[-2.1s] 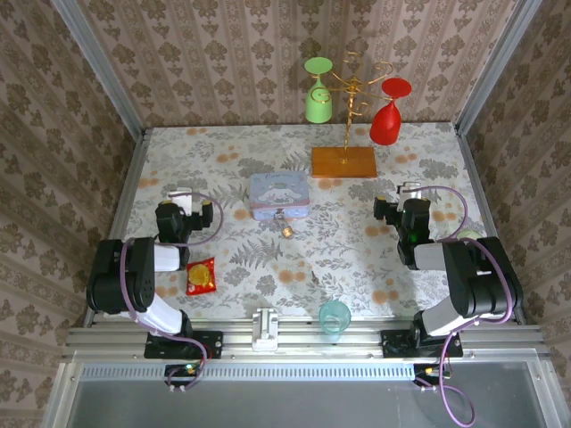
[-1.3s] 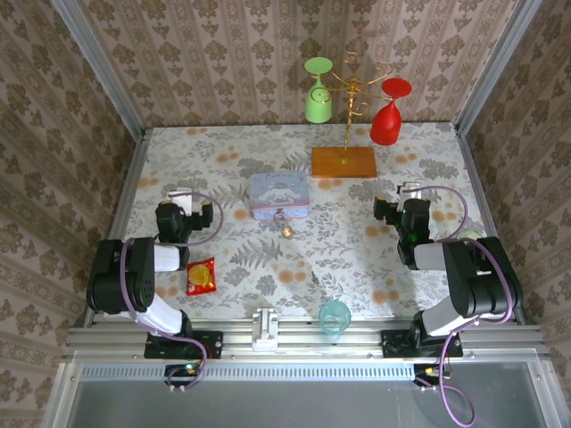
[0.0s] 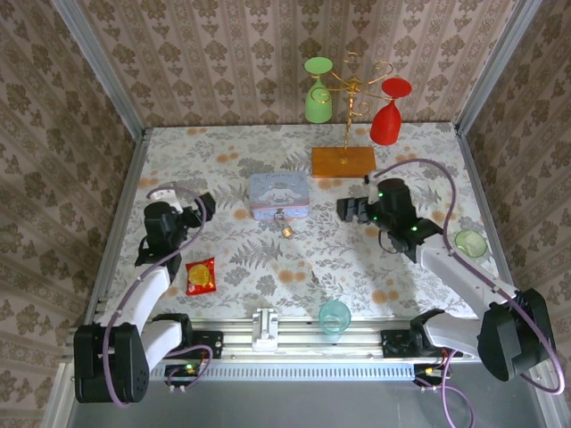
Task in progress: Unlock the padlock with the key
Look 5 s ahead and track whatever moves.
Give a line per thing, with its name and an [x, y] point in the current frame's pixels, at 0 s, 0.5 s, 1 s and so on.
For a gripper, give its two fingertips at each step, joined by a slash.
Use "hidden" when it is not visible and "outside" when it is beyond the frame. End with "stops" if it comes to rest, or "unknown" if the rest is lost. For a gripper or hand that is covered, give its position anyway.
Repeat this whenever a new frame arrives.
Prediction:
small key: [315, 277] [315, 277] hidden hidden hidden hidden [303, 263] [301, 256] [299, 236] [288, 232] [280, 233]
robot's left gripper: [179, 203]/[207, 194] [248, 232]/[272, 232] [254, 236]/[277, 234] [252, 238]/[276, 236] [252, 238]/[275, 236] [264, 236]/[282, 235] [292, 238]/[301, 237] [297, 239]/[304, 235] [285, 239]/[288, 223] [286, 239]/[282, 216] [285, 234]/[278, 215]
robot's right gripper: [343, 200]/[373, 197] [315, 266]/[329, 260] [310, 279]/[320, 275] [310, 281]/[317, 277] [313, 280]/[315, 279] [316, 264]/[316, 264] [306, 261]/[307, 260] [307, 259]/[307, 259] [303, 235]/[304, 235] [288, 231]/[289, 231] [278, 232]/[278, 232]

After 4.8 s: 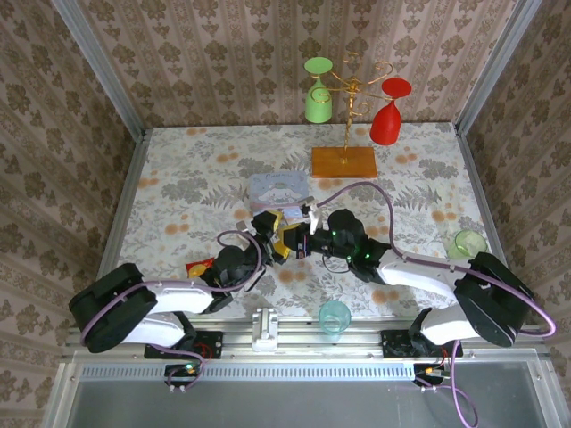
small key: [280, 233] [279, 233] [280, 234] [280, 235] [280, 236] [287, 235] [292, 233] [289, 232] stops
robot's left gripper: [288, 236]/[281, 214] [281, 229]/[275, 214] [277, 224]/[274, 217] [274, 225]/[273, 222] [275, 225]/[275, 225] [281, 206]/[281, 206] [300, 213]/[300, 213] [300, 209]/[300, 209] [296, 207]/[296, 207] stops
robot's right gripper: [279, 232]/[279, 232] [280, 235]/[281, 235] [283, 235]/[283, 235] [283, 235]/[283, 235] [283, 236]/[283, 236] [300, 227]/[315, 217] [296, 235]/[300, 227] [291, 232]/[292, 229] [293, 230]/[293, 228] stops

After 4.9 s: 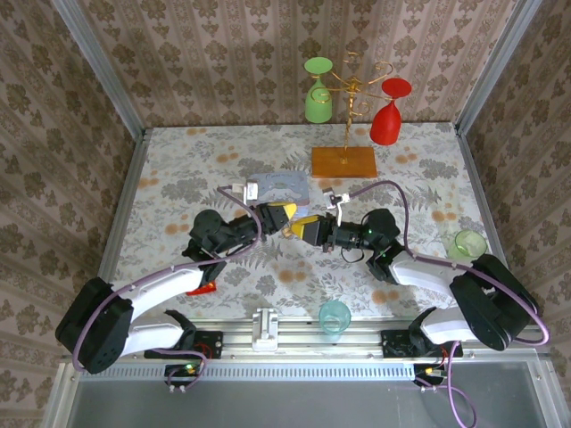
small key: [289, 229] [287, 226] [286, 225] [291, 232] [305, 236] [309, 240] [312, 242] [309, 243] [302, 239] [298, 235] [297, 234]
robot's left gripper: [296, 206]/[296, 206] [295, 206]/[295, 206] [293, 205]/[293, 205] [265, 203]/[275, 203] [262, 227]/[282, 219] [276, 228]/[289, 222] [283, 224]/[288, 221] [283, 223]/[283, 223] [284, 221]/[284, 221] stops
robot's right gripper: [292, 227]/[292, 226] [291, 226]/[292, 225] [289, 223]/[289, 223] [296, 232]/[296, 232] [310, 239]/[311, 239] [314, 243]/[315, 243] [316, 246]/[316, 245] [314, 247]/[314, 247] [305, 244]/[305, 244] [301, 239]/[301, 239] [302, 238]/[303, 238]

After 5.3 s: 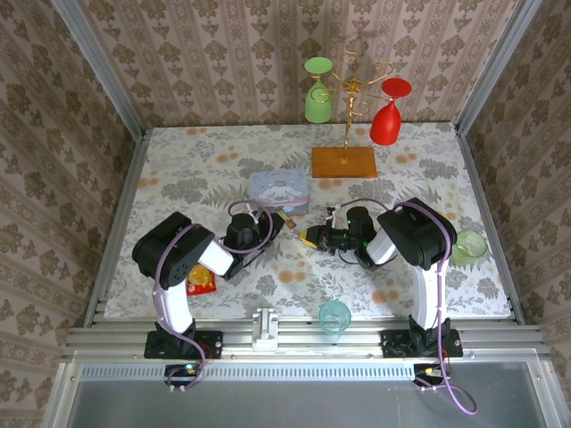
robot's left gripper: [284, 217]/[284, 217] [285, 217]/[285, 217] [284, 219]/[284, 219] [285, 220]/[285, 220] [286, 221]/[286, 221] [288, 224]/[288, 224] [289, 225]/[289, 225] [286, 228]/[290, 223] [290, 226]/[297, 219] [296, 227]/[298, 225] [294, 228]/[296, 226]

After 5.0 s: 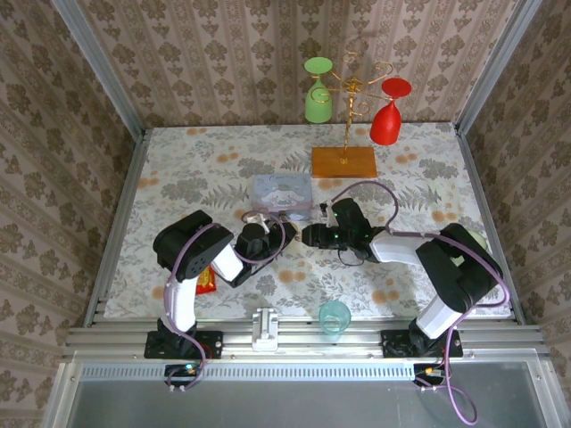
robot's left gripper: [294, 228]/[296, 226] [294, 228]/[296, 226] [295, 228]/[296, 226] [295, 228]/[296, 226] [296, 228]/[297, 226] [297, 229]/[298, 227] [298, 229]/[299, 227] [288, 233]/[291, 229] [277, 236]/[281, 234] [272, 222]/[278, 220] [273, 225]/[281, 225]
robot's right gripper: [302, 236]/[312, 236] [295, 243]/[304, 239] [295, 239]/[300, 238] [295, 239]/[301, 236] [299, 242]/[307, 236] [298, 239]/[301, 237] [297, 240]/[298, 239] [300, 237]/[301, 237] [299, 238]/[303, 239] [299, 236]/[309, 236] [291, 236]/[304, 232]

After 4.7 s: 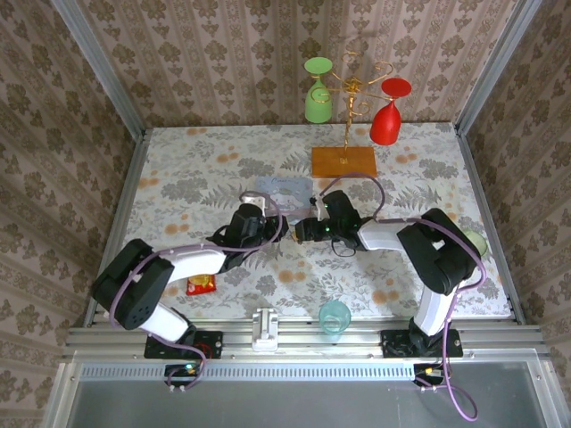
light blue tin box: [284, 201] [284, 200] [284, 200] [285, 199] [287, 198] [290, 196] [293, 196] [295, 196] [294, 195] [290, 193] [289, 192]
robot's left gripper: [277, 221]/[285, 220] [269, 221]/[276, 220] [259, 225]/[267, 224] [251, 192]/[266, 192] [254, 193]/[268, 196] [261, 199]/[271, 202] stops
robot's right gripper: [296, 230]/[308, 229] [291, 236]/[303, 232] [292, 236]/[302, 232] [293, 235]/[301, 232] [295, 236]/[302, 235] [295, 236]/[302, 236] [298, 234]/[305, 236] [306, 234]/[312, 236] [306, 230]/[312, 233] [302, 224]/[308, 228] [304, 212]/[309, 216]

